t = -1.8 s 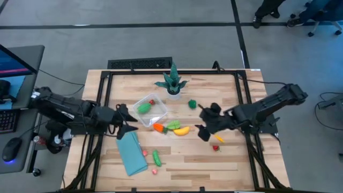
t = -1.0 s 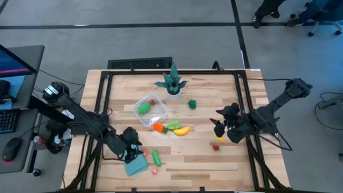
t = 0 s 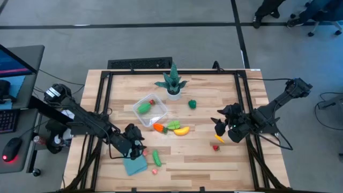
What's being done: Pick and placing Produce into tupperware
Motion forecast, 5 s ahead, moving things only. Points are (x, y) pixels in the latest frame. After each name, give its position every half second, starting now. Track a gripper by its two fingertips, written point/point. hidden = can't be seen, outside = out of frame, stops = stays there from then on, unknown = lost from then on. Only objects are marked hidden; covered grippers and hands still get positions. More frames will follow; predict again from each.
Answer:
small pink toy fruit: (145, 153) (145, 153) (145, 153) (144, 154) (144, 154) (144, 155) (144, 155) (144, 154) (146, 152) (151, 146) (151, 134)
robot's left gripper: (145, 140)/(147, 147) (145, 142)/(147, 149) (144, 141)/(144, 149) (148, 148)/(148, 156) (147, 151)/(147, 158) (144, 151)/(144, 159) (145, 151)/(145, 159) (145, 150)/(146, 157) (145, 152)/(145, 156) (151, 147)/(152, 150) (151, 122)/(152, 126)

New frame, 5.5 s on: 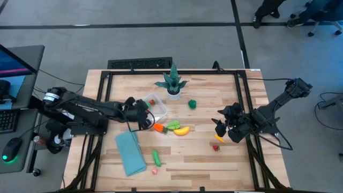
robot's left gripper: (146, 110)/(149, 113) (145, 108)/(146, 112) (145, 110)/(146, 113) (145, 109)/(147, 114) (149, 109)/(150, 115) (151, 107)/(152, 114) (142, 104)/(143, 111) (136, 101)/(137, 107) stops
robot's right gripper: (212, 119)/(218, 112) (212, 119)/(217, 112) (211, 119)/(217, 112) (211, 119)/(216, 112) (215, 132)/(220, 124) (218, 138)/(223, 130) (219, 141)/(224, 133) (218, 140)/(223, 133) (216, 141)/(220, 136) stops

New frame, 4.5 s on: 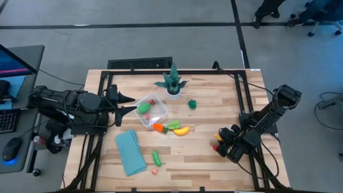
yellow toy baby corn: (219, 138) (219, 138) (219, 138) (217, 137) (214, 132) (211, 128) (202, 121) (191, 117) (179, 116) (168, 115) (158, 114)
robot's right gripper: (218, 140)/(221, 137) (218, 139)/(221, 136) (219, 138)/(220, 137) (216, 137)/(217, 136) (213, 132)/(214, 131) (210, 128)/(210, 127) (200, 122)/(200, 121) (193, 114)/(194, 113) (180, 116)/(180, 115) (165, 115)/(165, 115) (154, 115)/(155, 114)

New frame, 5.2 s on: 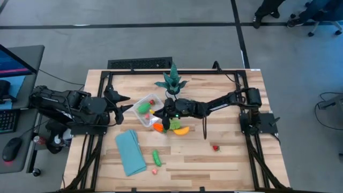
robot's left gripper: (131, 99)/(133, 105) (131, 98)/(133, 104) (130, 97)/(133, 103) (130, 97)/(133, 103) (130, 97)/(133, 103) (131, 97)/(133, 103) (133, 99)/(136, 105) (135, 100)/(138, 106) (135, 100)/(138, 106) (137, 109)/(139, 115) (140, 130)/(141, 136)
robot's right gripper: (153, 114)/(154, 113) (156, 110)/(157, 109) (156, 110)/(157, 109) (156, 110)/(157, 108) (156, 119)/(157, 117) (167, 122)/(167, 119) (184, 127)/(185, 125) (185, 133)/(185, 130) (184, 131)/(184, 125) stops

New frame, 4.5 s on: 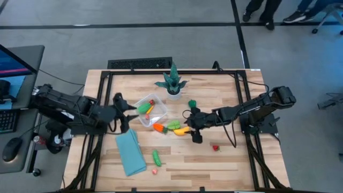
robot's left gripper: (137, 109)/(139, 115) (140, 130)/(141, 136) (144, 147)/(144, 154) (150, 148)/(148, 155) (155, 144)/(151, 150) (160, 150)/(155, 154) (162, 154)/(156, 159) stops
robot's right gripper: (184, 132)/(184, 124) (185, 132)/(185, 124) (185, 130)/(185, 122) (187, 136)/(188, 128) (192, 143)/(192, 135) (196, 142)/(196, 134) (205, 133)/(205, 125) (208, 125)/(209, 117) stops

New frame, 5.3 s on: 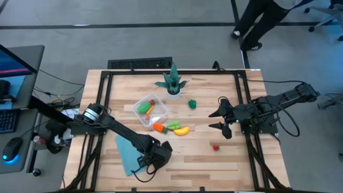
robot's left gripper: (162, 157)/(154, 161) (164, 155)/(156, 160) (162, 156)/(157, 160) (162, 156)/(158, 159) (166, 154)/(162, 158) (171, 141)/(168, 146) (164, 127)/(162, 132) (156, 116)/(155, 121) (155, 106)/(156, 111) (153, 107)/(153, 112) (152, 109)/(152, 114)

